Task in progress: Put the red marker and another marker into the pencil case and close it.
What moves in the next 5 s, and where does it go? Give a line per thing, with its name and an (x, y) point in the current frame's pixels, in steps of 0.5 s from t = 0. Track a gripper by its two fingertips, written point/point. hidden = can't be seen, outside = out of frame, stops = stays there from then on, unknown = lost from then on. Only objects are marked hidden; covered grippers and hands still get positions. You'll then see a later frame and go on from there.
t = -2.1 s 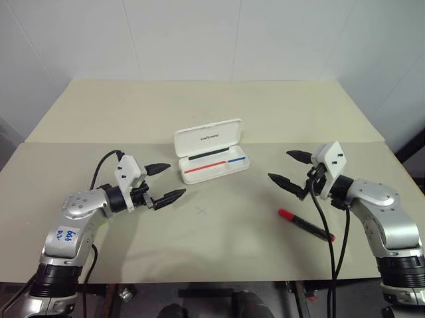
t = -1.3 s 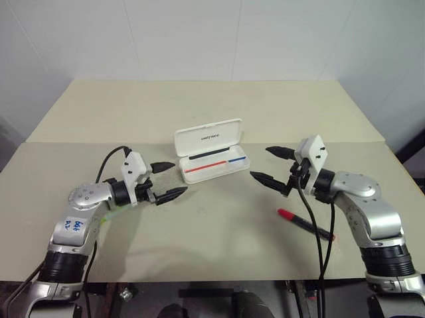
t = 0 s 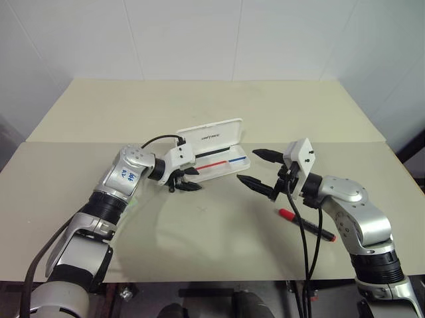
white pencil case: (212, 152) (212, 149) (213, 151) (213, 157) (217, 170) (225, 185) (228, 194) (234, 191) stops
left gripper: (199, 174)/(202, 188) (199, 177)/(202, 191) (199, 179)/(200, 187) (195, 184)/(196, 189) (195, 196)/(196, 201) (199, 211)/(200, 218) (201, 221)/(202, 227) (209, 217)/(209, 226) (202, 204)/(200, 223) (192, 191)/(189, 214) (183, 187)/(181, 213)
right gripper: (252, 151)/(236, 176) (263, 160)/(250, 187) (271, 158)/(261, 187) (272, 154)/(261, 182) (271, 155)/(260, 183) (270, 159)/(260, 187) (277, 165)/(266, 193) (276, 166)/(264, 193) (286, 172)/(275, 198) (298, 179)/(290, 205) (312, 192)/(305, 217)

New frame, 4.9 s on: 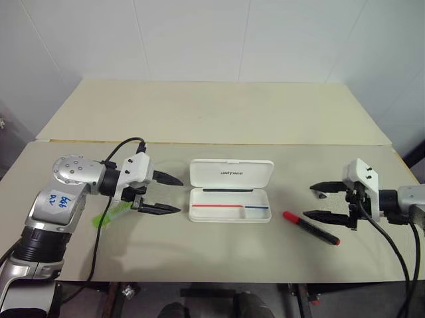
black marker with red cap: (312, 229) (312, 229) (312, 229) (309, 225) (302, 195) (254, 193) (233, 193) (226, 199) stops
left gripper: (183, 185)/(181, 211) (184, 196)/(180, 223) (184, 198)/(180, 225) (182, 196)/(178, 223) (176, 189)/(174, 215) (168, 191)/(167, 216) (165, 195)/(165, 220) (165, 197)/(166, 222) (150, 201)/(153, 225) (107, 210)/(114, 231) (101, 203)/(108, 223)
right gripper: (309, 187)/(303, 213) (321, 210)/(314, 235) (318, 218)/(310, 236) (310, 221)/(306, 227) (303, 191)/(300, 200) (256, 188)/(254, 197) (235, 189)/(234, 197) (223, 184)/(224, 202) (222, 171)/(224, 204) (249, 166)/(249, 198) (248, 163)/(245, 196)

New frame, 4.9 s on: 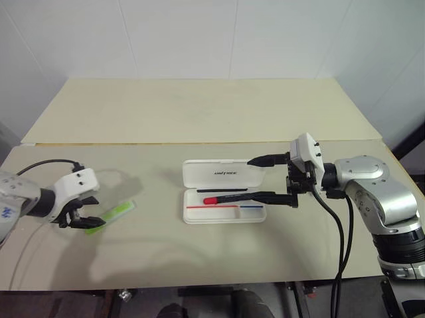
black marker with red cap: (226, 198) (226, 198) (229, 198) (232, 198) (233, 198) (233, 198) (233, 198) (233, 198) (233, 197) (235, 193) (234, 198)
green highlighter: (109, 217) (109, 217) (114, 216) (119, 214) (141, 206) (171, 199) (195, 201) (211, 205) (216, 208) (216, 213) (215, 215)
left gripper: (99, 203)/(106, 223) (110, 206)/(114, 226) (116, 206)/(119, 223) (121, 206)/(124, 220) (143, 199)/(144, 212) (172, 192)/(171, 206) (196, 194)/(195, 207) (212, 197)/(210, 211) (218, 199)/(216, 214) (220, 190)/(218, 218) (225, 187)/(222, 218)
right gripper: (247, 163)/(244, 196) (250, 163)/(246, 196) (252, 163)/(248, 196) (254, 163)/(250, 196) (261, 166)/(256, 197) (273, 170)/(266, 200) (279, 172)/(269, 201) (280, 172)/(269, 200) (280, 171)/(269, 199) (280, 170)/(268, 199) (288, 167)/(275, 194)

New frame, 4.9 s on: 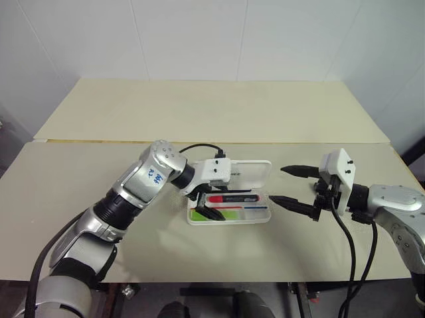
small grey and white eraser: (320, 189) (320, 189) (320, 189) (320, 189) hidden hidden hidden hidden (279, 180) (257, 196) (250, 207)
left gripper: (228, 189)/(225, 219) (215, 180)/(210, 211) (199, 175)/(194, 208) (192, 178)/(188, 211) (190, 181)/(188, 214) (187, 182)/(186, 216) (186, 184)/(186, 217) (182, 182)/(183, 214) (178, 179)/(179, 212) (180, 184)/(181, 218) (182, 190)/(184, 223)
right gripper: (280, 169)/(268, 197) (317, 161)/(301, 183) (333, 162)/(313, 174) (335, 171)/(314, 176) (330, 179)/(308, 184) (323, 184)/(305, 189) (315, 185)/(309, 187) (296, 182)/(294, 185) (277, 178)/(279, 183) (251, 195)/(254, 200) (245, 206)/(249, 211)

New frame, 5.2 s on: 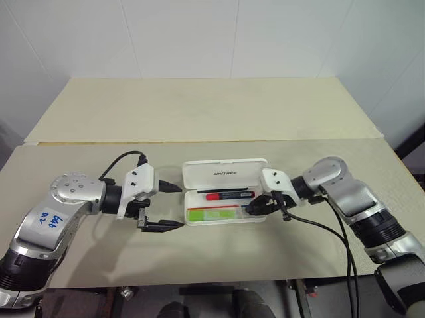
left gripper: (183, 191)/(185, 225) (182, 189)/(184, 223) (182, 185)/(186, 217) (182, 182)/(186, 214) (182, 178)/(187, 211) (169, 164)/(181, 192) (155, 152)/(174, 174) (154, 151)/(174, 172) (151, 152)/(161, 162) (139, 143)/(144, 148) (140, 143)/(142, 145)
right gripper: (246, 209)/(250, 214) (245, 197)/(249, 215) (242, 185)/(247, 215) (252, 177)/(254, 208) (261, 170)/(261, 201) (270, 157)/(265, 184) (279, 143)/(268, 166) (278, 140)/(266, 164) (275, 143)/(264, 167) (274, 145)/(264, 169) (273, 147)/(264, 170)

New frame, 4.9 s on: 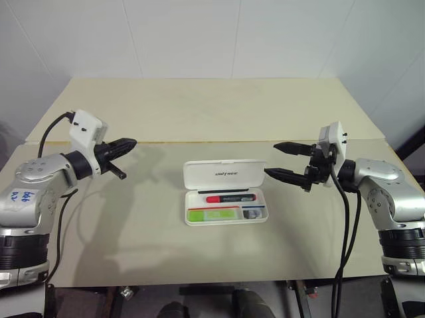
white pencil case: (226, 192) (226, 192) (226, 192) (226, 192) (226, 192) (226, 192) (227, 195) (229, 201) (230, 205) stops
left gripper: (135, 140)/(137, 142) (161, 157)/(163, 159) (169, 173)/(171, 175) (171, 181)/(172, 184) (175, 176)/(177, 179) (170, 153)/(172, 155) (182, 158)/(184, 161) (198, 175)/(199, 178) (207, 196)/(208, 199) (214, 206)/(215, 209) (211, 180)/(212, 184)

